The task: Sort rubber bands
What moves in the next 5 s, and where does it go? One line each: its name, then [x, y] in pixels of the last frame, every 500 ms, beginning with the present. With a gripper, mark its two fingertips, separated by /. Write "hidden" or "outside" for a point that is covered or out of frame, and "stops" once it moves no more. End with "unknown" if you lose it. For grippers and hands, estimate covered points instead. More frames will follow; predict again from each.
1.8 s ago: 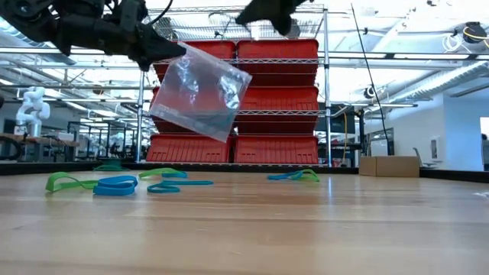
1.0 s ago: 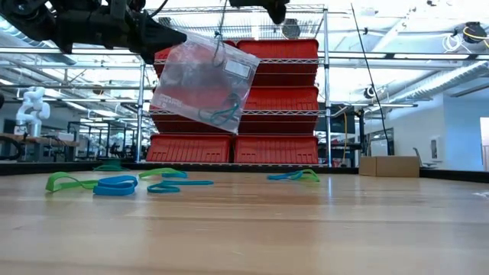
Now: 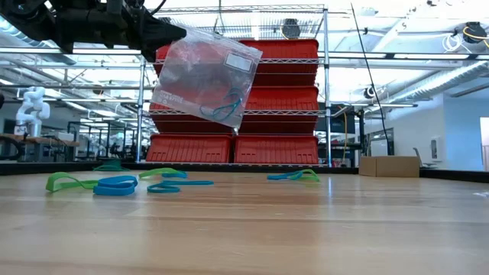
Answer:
thin teal rubber band: [219, 15] [218, 16] [218, 16] [219, 16] [220, 17] [220, 17] [219, 19] [218, 24] [217, 29] [217, 32] [216, 36]
robot's right gripper: outside outside outside outside outside outside outside outside outside [219, 20]/[219, 20] [219, 31]/[219, 31]

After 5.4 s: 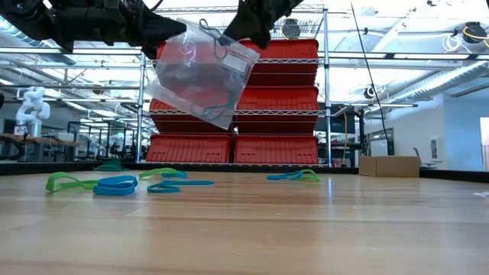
clear plastic zip bag: [202, 73] [204, 72] [205, 71] [206, 70] [206, 73] [204, 74] [202, 75] [199, 77] [196, 79] [195, 80] [197, 85]
thin teal rubber band: [219, 107] [220, 106] [221, 104] [221, 104] [221, 107] [218, 108] [215, 110] [211, 111] [206, 112] [205, 113] [206, 116]
thin teal rubber band: [216, 38] [209, 61] [203, 83] [197, 102] [196, 105] [194, 106] [191, 107] [189, 108] [185, 108] stops
large teal rubber band: [176, 186] [176, 186] [176, 186] [176, 186] [176, 186] [176, 186] [176, 186] [177, 186] [178, 182] [184, 177] [178, 128]
robot's left gripper: [185, 28]/[185, 28] [185, 24]/[185, 24] [185, 24]/[185, 24] [185, 25]/[185, 25] [185, 28]/[185, 28] [187, 34]/[187, 34] [186, 37]/[186, 37] [175, 32]/[175, 32] [175, 32]/[175, 32] [174, 33]/[174, 33] [177, 38]/[177, 38]
robot's right gripper: [219, 41]/[219, 41] [218, 38]/[220, 43] [222, 21]/[224, 32] [273, 31]/[271, 40] [294, 78]/[289, 85] [259, 103]/[258, 108] [196, 129]/[201, 140] [161, 182]/[172, 184] [181, 205]/[184, 203] [186, 177]/[186, 177] [177, 87]/[177, 87]

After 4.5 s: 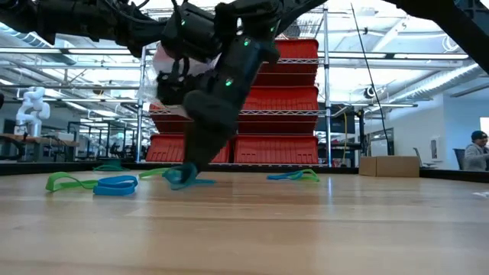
clear plastic zip bag: [195, 80] [197, 85] [199, 88] stops
thin teal rubber band: [205, 113] [206, 116] [209, 121] [211, 123] stops
thin teal rubber band: [184, 109] [185, 112] [188, 116] stops
large teal rubber band: [184, 177] [178, 128] [185, 77] hidden [221, 9] [220, 14] [223, 16] [221, 19] stops
robot's left gripper: [174, 33]/[174, 33] [177, 38]/[177, 38] [182, 49]/[182, 49] [184, 45]/[184, 45] stops
robot's right gripper: [186, 177]/[186, 177] [177, 87]/[177, 87] outside outside outside outside outside outside outside outside outside

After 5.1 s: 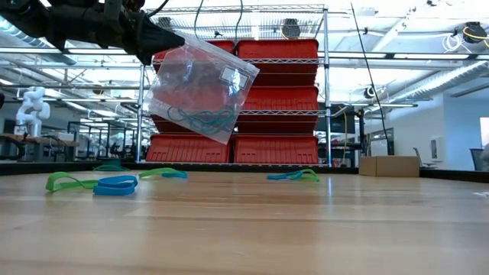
large teal rubber band: [219, 20] [219, 21] [224, 32] [229, 35] [239, 61] [257, 123] [275, 185] [272, 185] [268, 185] [262, 180] [247, 170]
robot's right gripper: outside outside [217, 13]/[217, 13] [222, 9]/[222, 9] [260, 38]/[260, 38] [247, 105]/[247, 105] [304, 173]/[304, 173] [283, 158]/[280, 162] [264, 179]/[264, 181] [260, 205]/[260, 205] [241, 165]/[241, 165]

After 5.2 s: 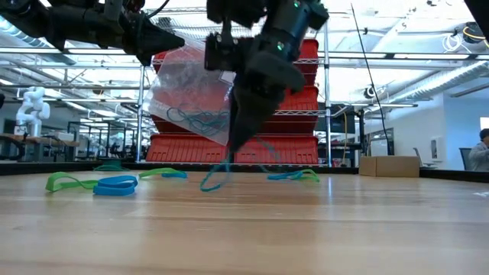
large teal rubber band: [238, 163] [228, 100] [228, 38] [230, 31] [235, 29] [239, 27] [238, 31] [238, 31] stops
robot's left gripper: [184, 44]/[184, 44] [184, 44]/[184, 44] [184, 44]/[184, 44] [183, 47]/[183, 47] [183, 47]/[183, 47] [183, 47]/[183, 47] [183, 47]/[183, 47] [183, 47]/[183, 47] [183, 48]/[183, 48] [183, 54]/[183, 54] [183, 54]/[183, 54]
robot's right gripper: [232, 146]/[232, 146] [220, 82]/[220, 82] [220, 13]/[220, 13] [229, 19]/[229, 19] [234, 14]/[234, 14] [235, 13]/[235, 13] [230, 25]/[230, 25] [232, 30]/[232, 30] [236, 23]/[236, 23] stops

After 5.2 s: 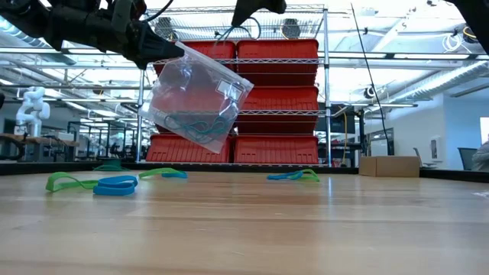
clear plastic zip bag: [196, 96] [197, 95] [197, 95] [200, 92] [200, 91] [200, 90] [195, 89] [188, 88] [195, 86] [199, 87] [202, 88]
thin teal rubber band: [205, 128] [206, 127] [206, 127] [209, 125] [209, 124] [210, 123] [202, 123] [191, 122] [195, 121] [205, 121] [209, 121]
thin teal rubber band: [186, 124] [186, 123] [186, 123] [188, 121] [188, 121] [189, 120] [182, 119] [173, 117] [179, 114] [186, 117] [189, 118]
large teal rubber band: [236, 35] [235, 36] [231, 43] [223, 60] [225, 65] [223, 66] [215, 70] [205, 75] [217, 70] [230, 76] [236, 76]
robot's left gripper: [183, 54]/[183, 54] [183, 53]/[183, 53] [183, 51]/[183, 51] [184, 47]/[184, 47] [184, 47]/[184, 47] [184, 45]/[184, 45] [184, 45]/[184, 45] stops
robot's right gripper: [233, 25]/[233, 25] [232, 27]/[232, 27] [223, 35]/[223, 35] [212, 48]/[212, 48] [213, 51]/[213, 51] [210, 47]/[210, 47] [197, 67]/[197, 67] [191, 57]/[192, 63] [200, 13]/[201, 23] [258, 9]/[256, 19] outside

